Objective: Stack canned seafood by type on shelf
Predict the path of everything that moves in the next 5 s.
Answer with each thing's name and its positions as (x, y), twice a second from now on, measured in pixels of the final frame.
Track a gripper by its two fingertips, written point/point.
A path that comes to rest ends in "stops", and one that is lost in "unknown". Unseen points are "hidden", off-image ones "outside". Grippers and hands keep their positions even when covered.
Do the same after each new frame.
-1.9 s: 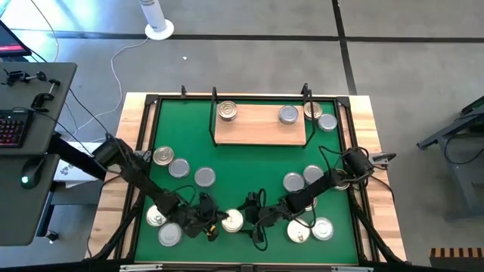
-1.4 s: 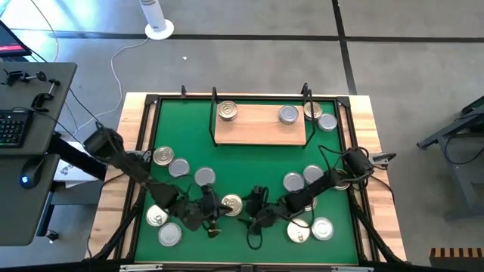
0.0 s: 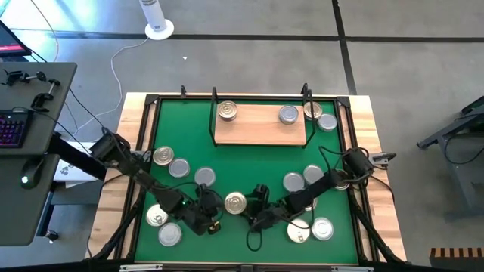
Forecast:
gold-lidded seafood can: (235, 202) (235, 204) (236, 206) (237, 206) (237, 209) (236, 209) (239, 210) (243, 210) (241, 209) (240, 209) (238, 206)
robot's left gripper: (224, 207)/(224, 207) (223, 203)/(223, 203) (230, 204)/(230, 204) (230, 200)/(230, 200) (221, 205)/(221, 205) (226, 208)/(226, 208) (226, 207)/(226, 207) (226, 207)/(226, 207) (229, 209)/(229, 209) (239, 212)/(239, 212) (239, 214)/(239, 214)

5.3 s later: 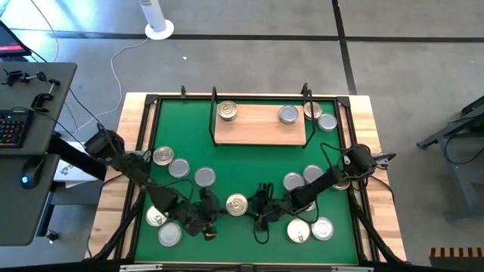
gold-lidded seafood can: (237, 204) (237, 204) (237, 204) (237, 204) (237, 204) (236, 205) (234, 202) (232, 202) (232, 207) (231, 209) (227, 201)
robot's left gripper: (227, 213)/(227, 213) (221, 204)/(221, 204) (225, 201)/(225, 201) (225, 203)/(225, 203) (226, 201)/(226, 201) (233, 200)/(233, 200) (233, 204)/(233, 204) (215, 199)/(215, 199) (223, 199)/(223, 199) (229, 199)/(229, 199) (213, 198)/(213, 198)
robot's right gripper: (245, 211)/(246, 199) (256, 211)/(255, 199) (241, 214)/(239, 193) (243, 217)/(241, 196) (242, 216)/(242, 196) (238, 215)/(237, 195) (240, 211)/(241, 195) (241, 212)/(241, 197) (239, 210)/(238, 195) (238, 217)/(236, 202) (240, 211)/(241, 196)

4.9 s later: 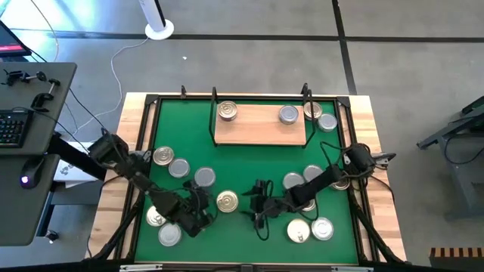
gold-lidded seafood can: (227, 201) (230, 199) (233, 197) (234, 196) (235, 194) (235, 193) (235, 192) (241, 189) (250, 176) (254, 173) (254, 175)
robot's left gripper: (213, 196)/(213, 196) (220, 201)/(220, 201) (227, 200)/(227, 200) (228, 196)/(228, 196) (227, 198)/(227, 198) (229, 194)/(229, 194) (229, 193)/(229, 193) (219, 195)/(219, 195) (219, 194)/(219, 194) (227, 190)/(227, 190) (231, 192)/(231, 192)
robot's right gripper: (240, 211)/(240, 195) (237, 212)/(236, 195) (235, 209)/(235, 189) (236, 206)/(237, 186) (236, 206)/(238, 187) (236, 205)/(238, 185) (236, 204)/(237, 185) (241, 200)/(244, 182) (245, 172)/(249, 156) (251, 181)/(254, 167) (260, 211)/(259, 195)

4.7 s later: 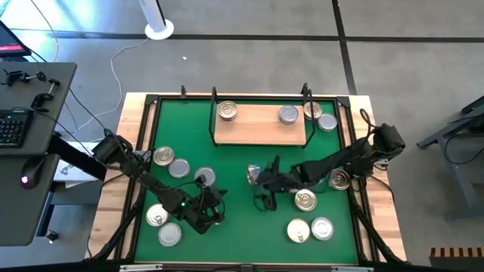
gold-lidded seafood can: (254, 175) (254, 175) (254, 175) (253, 175) (244, 190) (251, 186) (256, 180) (256, 180) (256, 180) (256, 186) (256, 189)
robot's left gripper: (228, 191)/(228, 191) (235, 189)/(235, 189) (239, 187)/(239, 187) (237, 193)/(237, 193) (233, 204)/(233, 204) (232, 203)/(232, 203) (233, 204)/(233, 204) (233, 204)/(233, 204) (234, 199)/(234, 199) stops
robot's right gripper: (255, 197)/(256, 182) (259, 199)/(262, 183) (253, 179)/(261, 168) (253, 180)/(257, 172) (245, 195)/(247, 188) (246, 195)/(249, 186) (255, 185)/(259, 174) (260, 185)/(266, 172) (255, 185)/(260, 172) (255, 182)/(256, 178) (256, 190)/(256, 188)

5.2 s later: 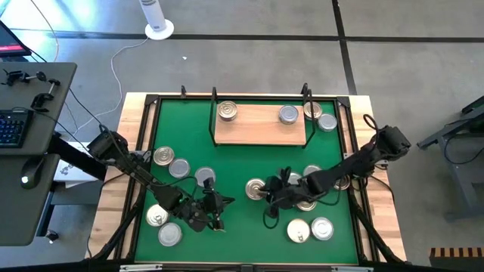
gold-lidded seafood can: (256, 189) (256, 189) (256, 189) (256, 189) (256, 189) (256, 189) (254, 189) (248, 194) (240, 199) stops
robot's left gripper: (235, 200)/(235, 200) (235, 200)/(235, 200) (235, 200)/(235, 200) (235, 200)/(235, 200) (235, 200)/(235, 200) (235, 199)/(235, 199) (237, 189)/(237, 189) (235, 187)/(235, 187) (227, 202)/(227, 202) (232, 199)/(232, 199) (234, 198)/(234, 198)
robot's right gripper: (257, 195)/(259, 191) (253, 192)/(256, 183) (253, 193)/(256, 184) (253, 193)/(256, 184) (259, 210)/(257, 192) (265, 196)/(268, 179) (259, 199)/(262, 182) (252, 210)/(251, 192) (253, 208)/(252, 190) (247, 212)/(245, 195) (244, 212)/(243, 193)

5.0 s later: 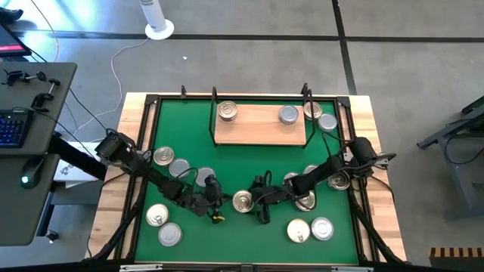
gold-lidded seafood can: (243, 201) (241, 198) (239, 195) (238, 194) (238, 193) (238, 192) (239, 193) (240, 195) (239, 193) (238, 191) (238, 187)
robot's right gripper: (244, 212)/(243, 193) (242, 211)/(242, 192) (243, 206)/(244, 188) (246, 207)/(245, 189) (245, 204)/(243, 186) (240, 203)/(240, 185) (243, 204)/(243, 189) (245, 202)/(246, 191) (247, 202)/(248, 185) (243, 203)/(243, 185) (240, 199)/(241, 182)

